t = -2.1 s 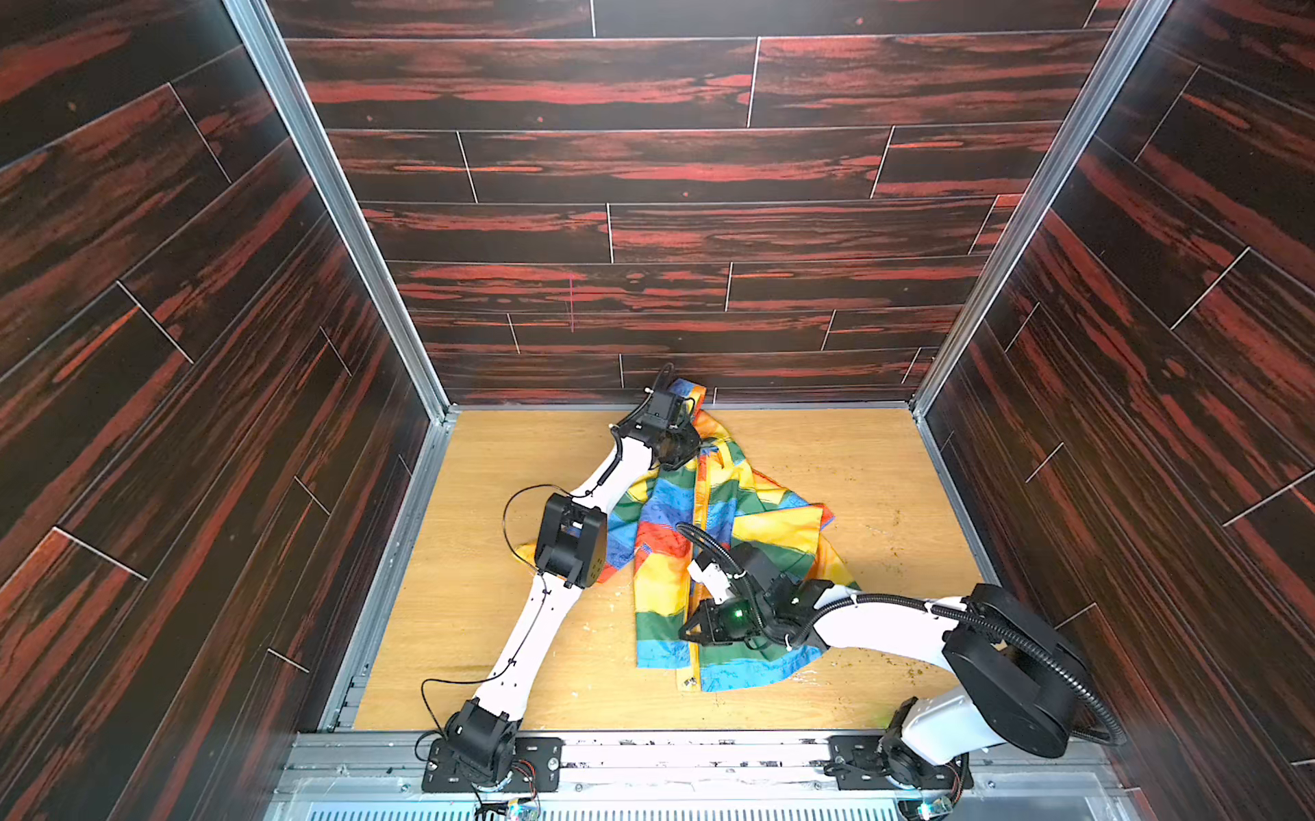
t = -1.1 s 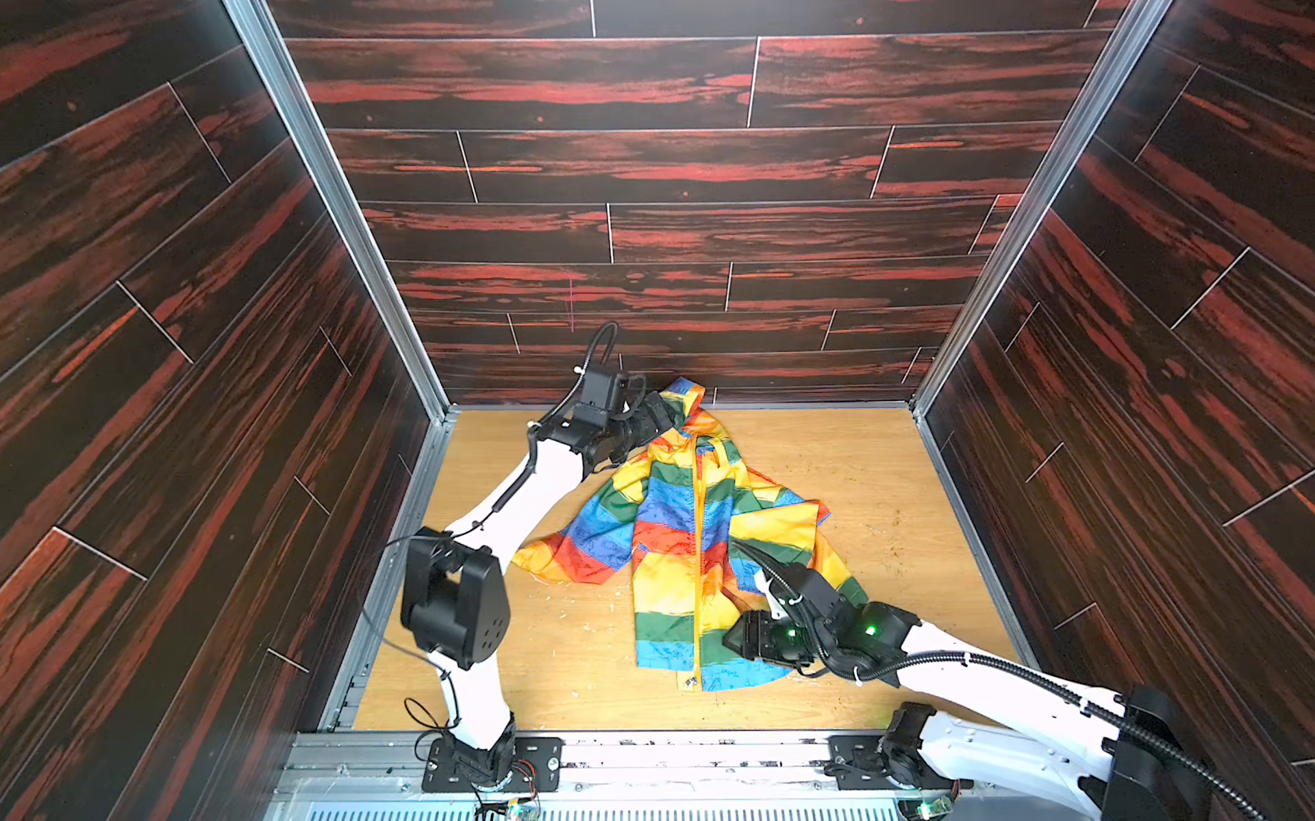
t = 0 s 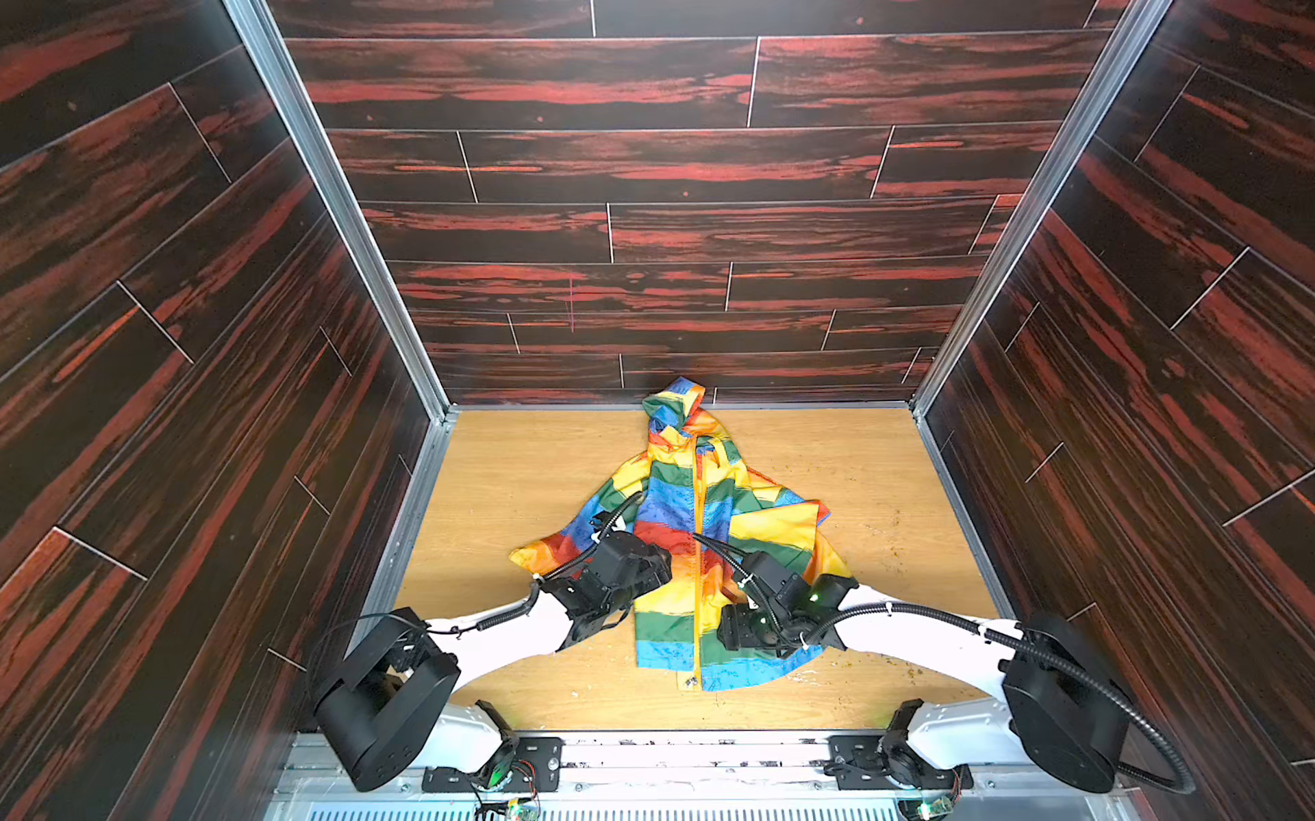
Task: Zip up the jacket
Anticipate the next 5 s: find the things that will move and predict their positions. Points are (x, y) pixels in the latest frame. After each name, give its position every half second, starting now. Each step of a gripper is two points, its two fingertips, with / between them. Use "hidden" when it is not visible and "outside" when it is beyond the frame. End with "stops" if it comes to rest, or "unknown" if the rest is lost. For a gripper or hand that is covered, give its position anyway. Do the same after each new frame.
robot's left gripper: (639, 570)/(668, 556) (626, 589)/(647, 574) (621, 590)/(641, 575) (621, 590)/(640, 575) (613, 594)/(636, 580) (631, 577)/(664, 564) (654, 578)/(689, 568) (665, 587)/(701, 578) stops
robot's right gripper: (719, 636)/(756, 635) (720, 632)/(747, 631) (745, 614)/(745, 614) (760, 606)/(761, 606) (760, 612)/(761, 613) (752, 611)/(781, 618) (759, 607)/(789, 617) (755, 657)/(788, 669) (758, 675)/(792, 693) (740, 665)/(773, 686) (743, 659)/(761, 673)

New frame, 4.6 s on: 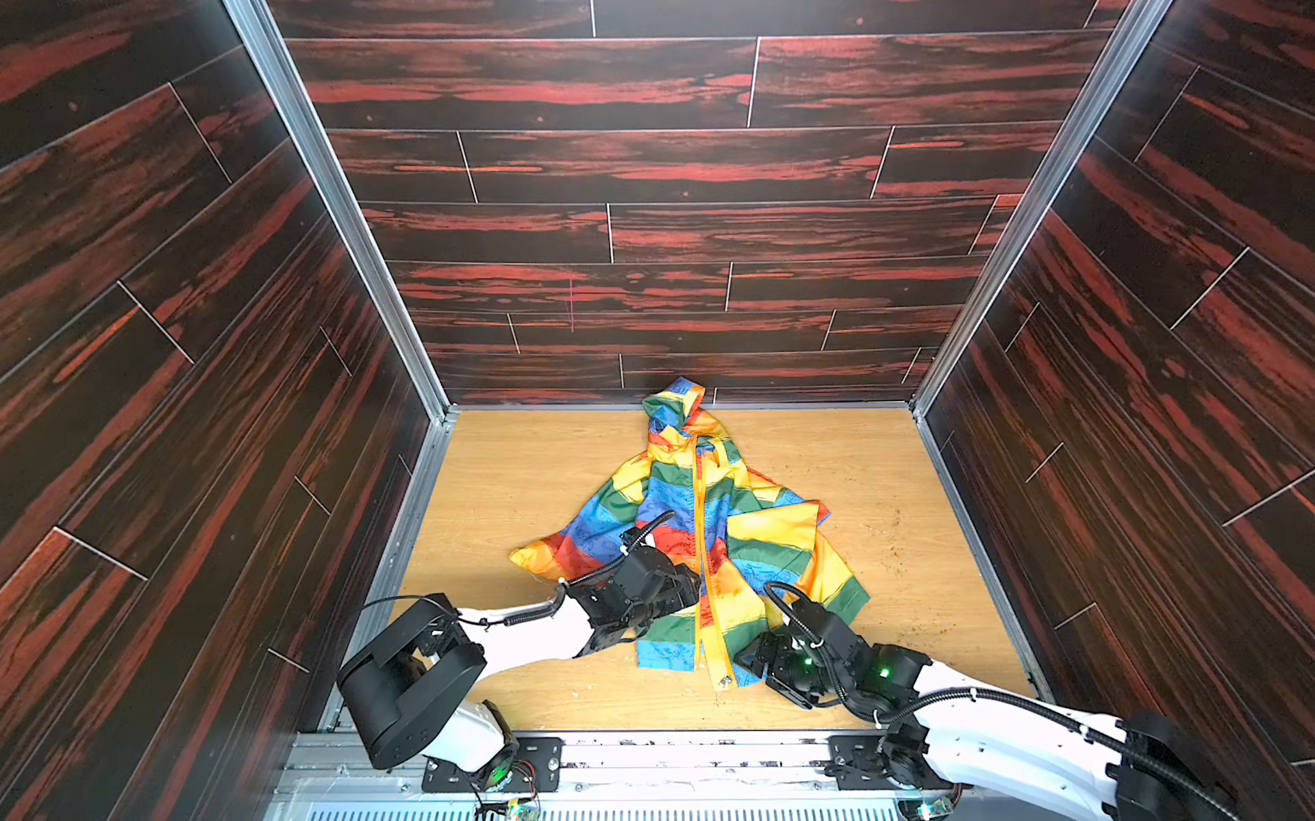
robot's left gripper: (664, 594)/(700, 581) (662, 598)/(697, 584) (670, 594)/(707, 581) (678, 596)/(715, 581) (677, 595)/(714, 579) (679, 601)/(714, 581) (696, 621)/(731, 600) (700, 622)/(732, 601) (692, 618)/(725, 597) (670, 576)/(698, 547) (696, 558)/(715, 525)
robot's right gripper: (736, 661)/(767, 683) (749, 659)/(762, 670) (766, 635)/(767, 636) (767, 610)/(768, 611) (774, 610)/(775, 611) (769, 605)/(781, 617) (765, 635)/(785, 655) (738, 651)/(757, 664) (737, 654)/(740, 656) (726, 573)/(727, 574) (724, 555)/(724, 555)

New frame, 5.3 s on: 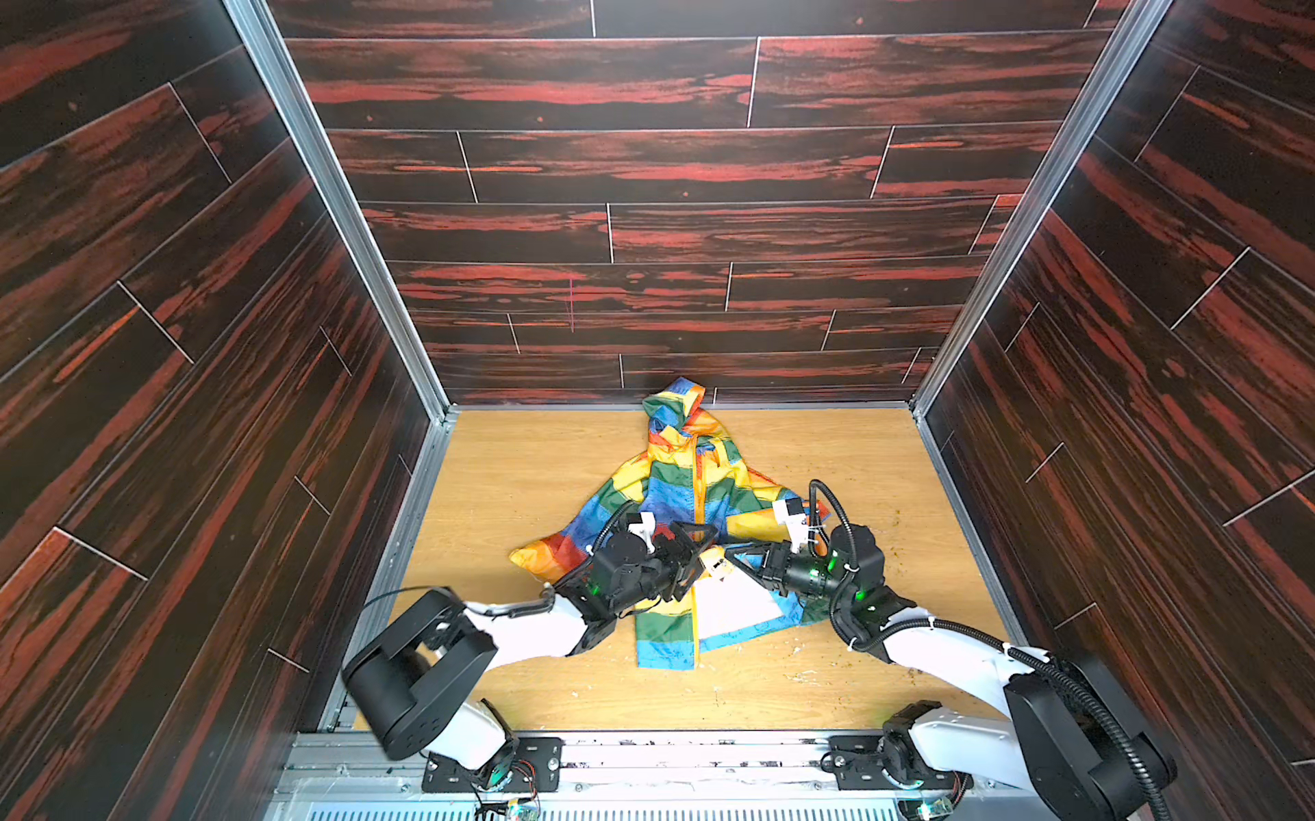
robot's left gripper: (703, 564)/(716, 530) (703, 575)/(716, 534) (719, 559)/(723, 525) (723, 543)/(725, 536) (732, 533)/(733, 532) stops

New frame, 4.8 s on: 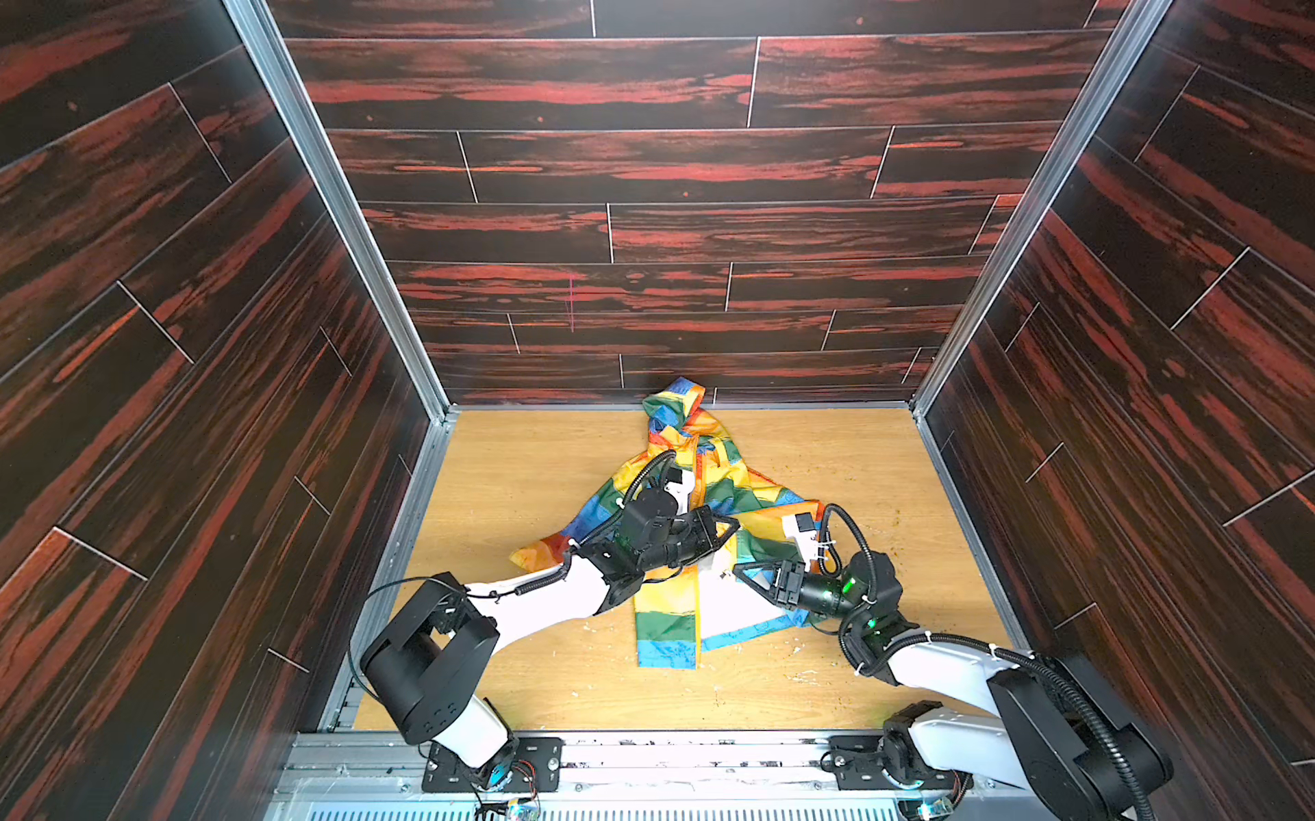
robot's left gripper: (736, 524)/(737, 523) (722, 527)/(741, 515) (681, 520)/(703, 509) (696, 534)/(719, 522) (706, 540)/(727, 527) (710, 543)/(730, 530) (728, 545)/(746, 534) (687, 553)/(709, 539) (682, 676)/(706, 654) (675, 683)/(696, 658) (671, 676)/(689, 651)
robot's right gripper: (734, 569)/(734, 571) (732, 566)/(732, 567) (727, 543)/(727, 543) (727, 538)/(727, 538) (727, 538)/(727, 538) (726, 538)/(726, 539) (723, 542)/(723, 542) (745, 527)/(746, 527) (757, 539)/(757, 539) stops

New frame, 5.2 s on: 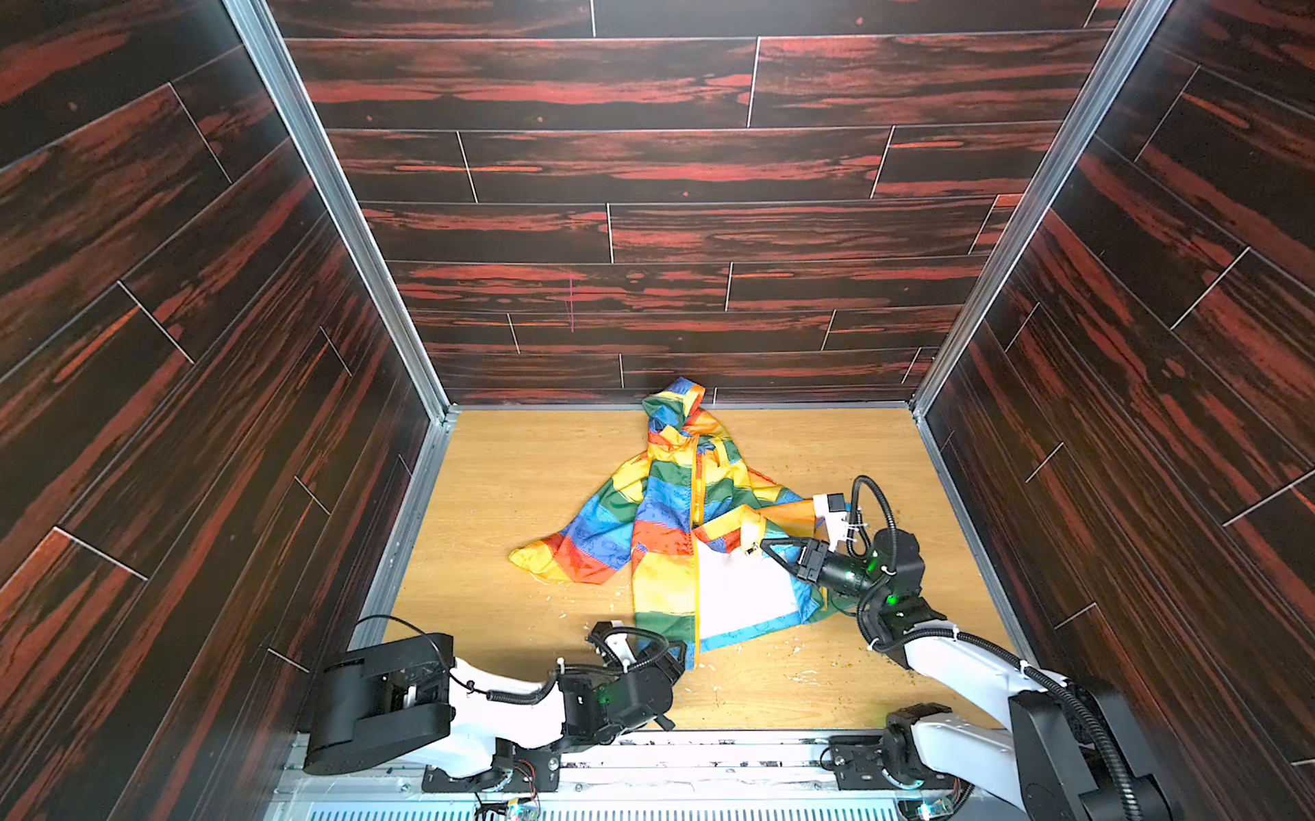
robot's left gripper: (665, 669)/(684, 646) (679, 655)/(695, 639) (698, 662)/(710, 644) (681, 673)/(697, 651) (681, 661)/(695, 642) (693, 651)/(694, 649) (695, 648)/(696, 647) (700, 642)/(702, 641) (708, 657)/(717, 645) stops

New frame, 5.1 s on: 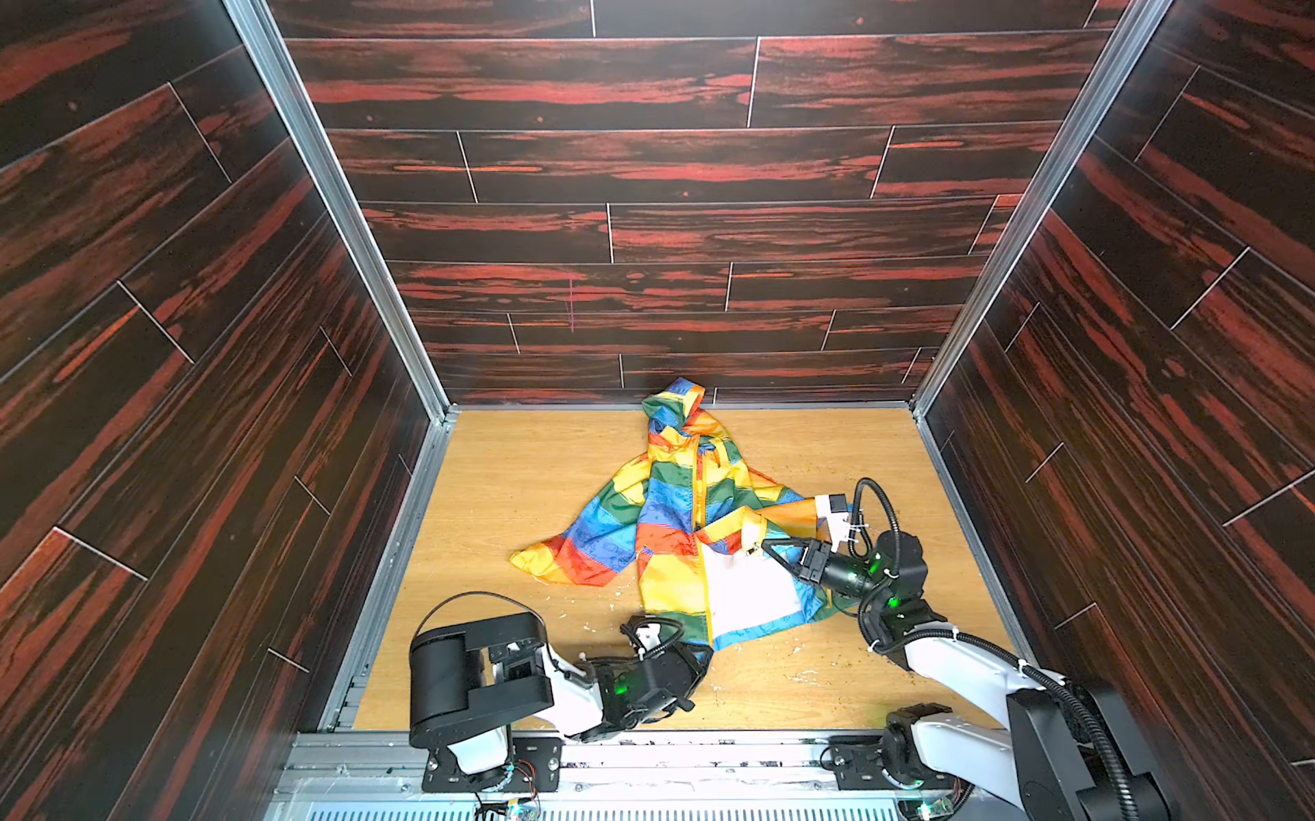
rainbow striped jacket: (694, 538) (694, 538) (694, 538) (694, 533) (698, 518) stops
robot's left gripper: (704, 661)/(711, 651) (702, 660)/(705, 656) (705, 652)/(706, 651) (692, 613)/(693, 611) (685, 550)/(687, 549) (692, 450)/(694, 450) (673, 480)/(675, 480) (676, 450)/(678, 450) (716, 449)/(717, 449) (726, 450)/(728, 451) (729, 450)/(730, 451)
robot's right gripper: (763, 544)/(763, 544) (763, 544)/(763, 544) (762, 546)/(762, 546) (761, 544)/(761, 544) (759, 533)/(759, 534) (757, 493)/(757, 494) (760, 481)/(760, 481) (754, 472)/(754, 471) stops

